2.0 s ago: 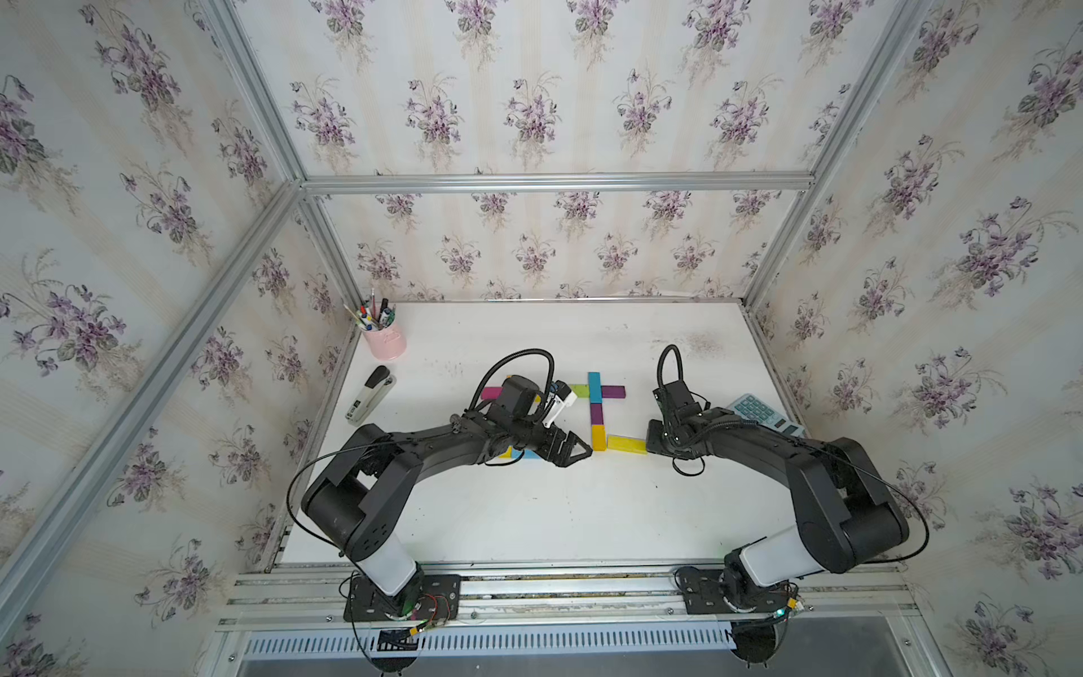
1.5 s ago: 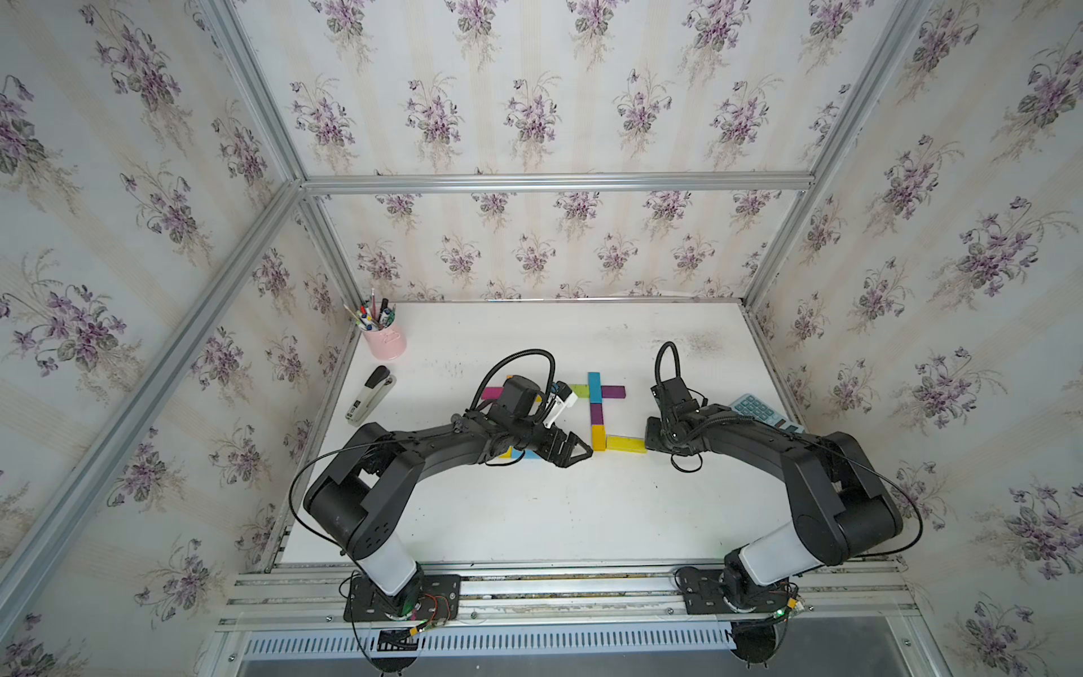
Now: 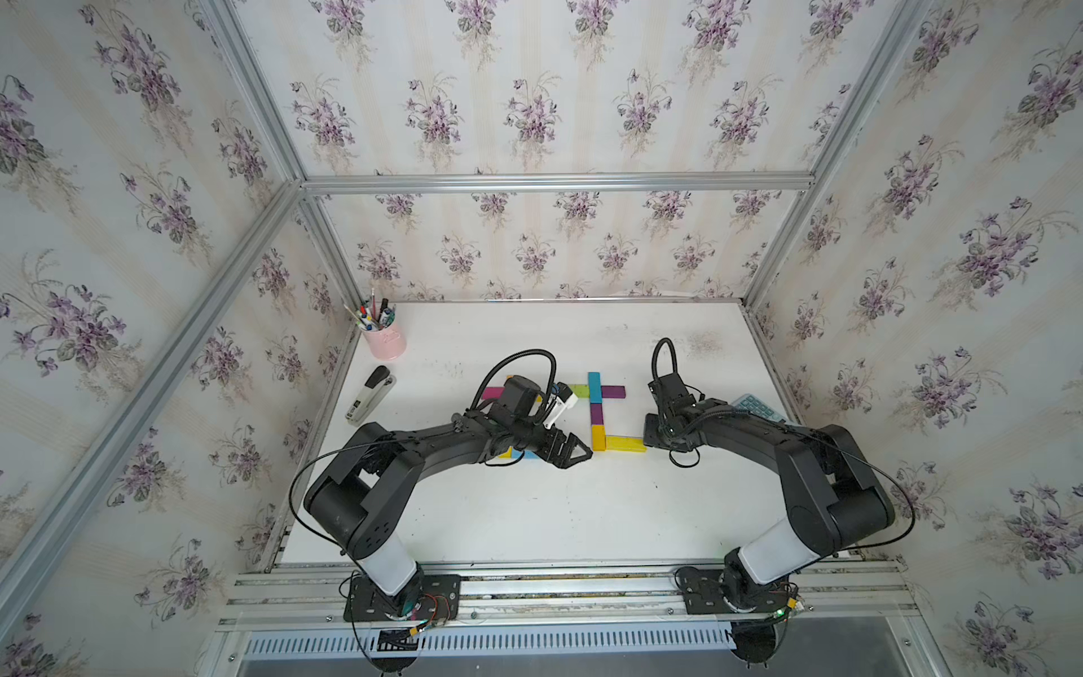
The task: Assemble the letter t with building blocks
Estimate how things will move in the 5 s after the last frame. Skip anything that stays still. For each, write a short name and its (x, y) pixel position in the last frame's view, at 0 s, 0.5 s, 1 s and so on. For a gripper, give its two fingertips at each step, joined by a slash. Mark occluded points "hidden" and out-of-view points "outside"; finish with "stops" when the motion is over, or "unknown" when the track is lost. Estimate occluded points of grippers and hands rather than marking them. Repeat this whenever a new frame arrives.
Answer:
right gripper: (645, 445)/(645, 440) (643, 433)/(643, 428) (621, 426)/(621, 421) (611, 431)/(611, 426) (607, 436)/(607, 431) (606, 438)/(606, 433) (607, 439)/(607, 434) (607, 440)/(607, 435) (618, 421)/(616, 416) (630, 435)/(628, 428) (625, 435)/(624, 428)

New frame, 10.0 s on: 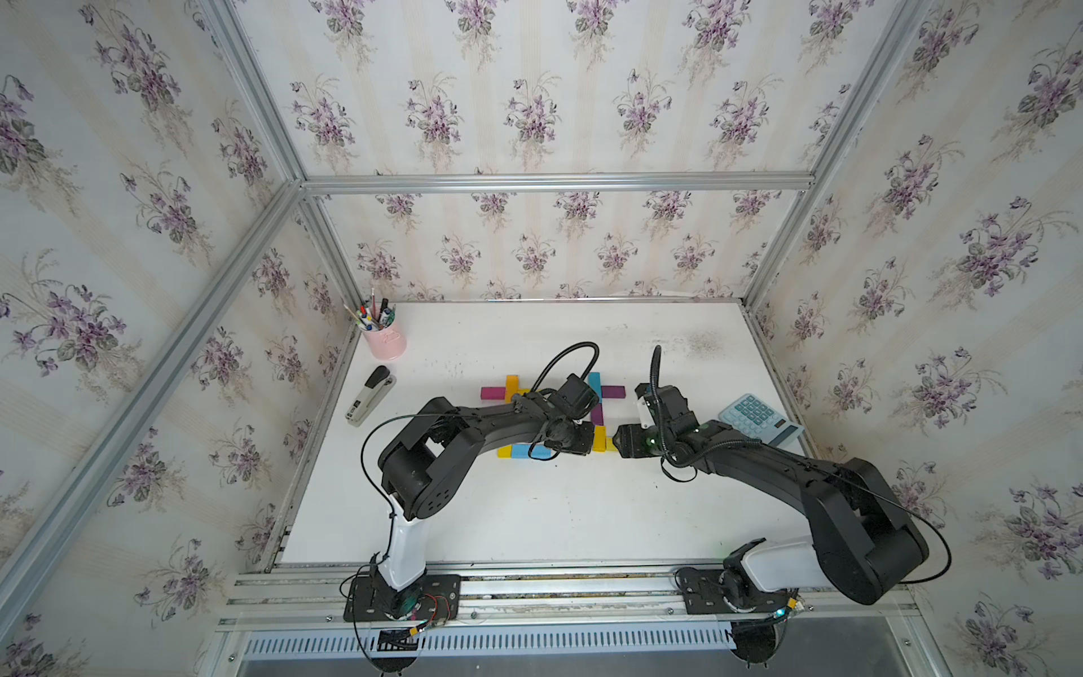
left gripper: (589, 450)/(592, 445) (591, 450)/(594, 445) (591, 450)/(595, 444) (586, 449)/(590, 444) (572, 452)/(575, 447) (549, 452)/(553, 447) (502, 446)/(505, 441) (487, 449)/(489, 443) stops
right gripper: (614, 443)/(613, 438) (614, 440)/(613, 435) (614, 440)/(613, 435) (621, 443)/(619, 438) (638, 451)/(636, 446) (651, 456)/(650, 451) (649, 450)/(649, 445) (647, 448)/(647, 443) stops

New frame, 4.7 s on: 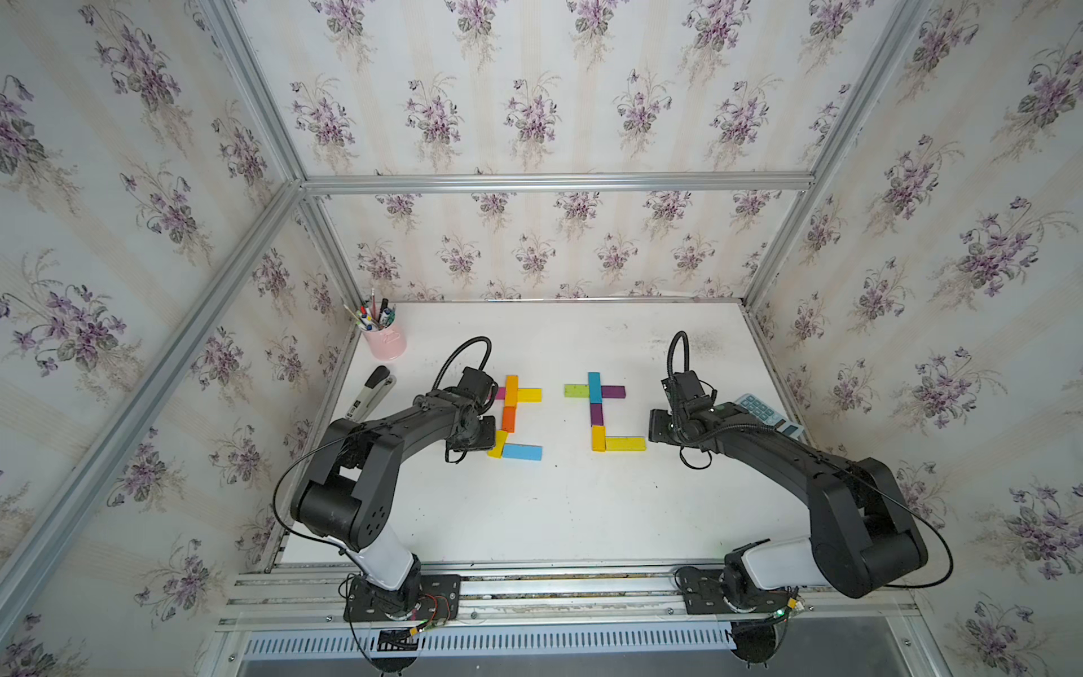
right gripper: (650, 440)/(650, 435) (649, 441)/(649, 436) (648, 442)/(648, 437) (632, 436)/(630, 428) (575, 455)/(573, 448) (558, 461)/(557, 455) stops

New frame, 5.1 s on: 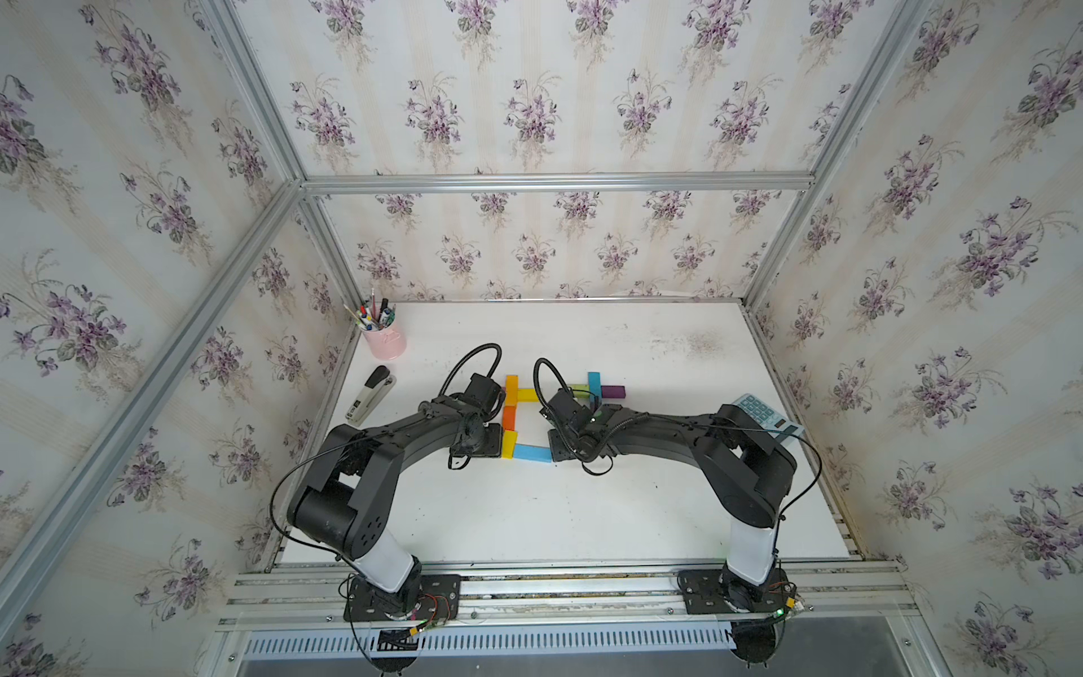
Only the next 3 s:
left gripper: (499, 455)/(501, 450) (501, 457)/(502, 452) (498, 462)/(500, 457) (495, 468)/(497, 463) (486, 456)/(487, 448) (456, 405)/(452, 385) (460, 431)/(460, 413)
right gripper: (553, 459)/(552, 454) (553, 459)/(552, 454) (556, 460)/(554, 454) (556, 467)/(554, 460) (563, 468)/(561, 458) (638, 403)/(636, 381) (681, 438)/(687, 409)

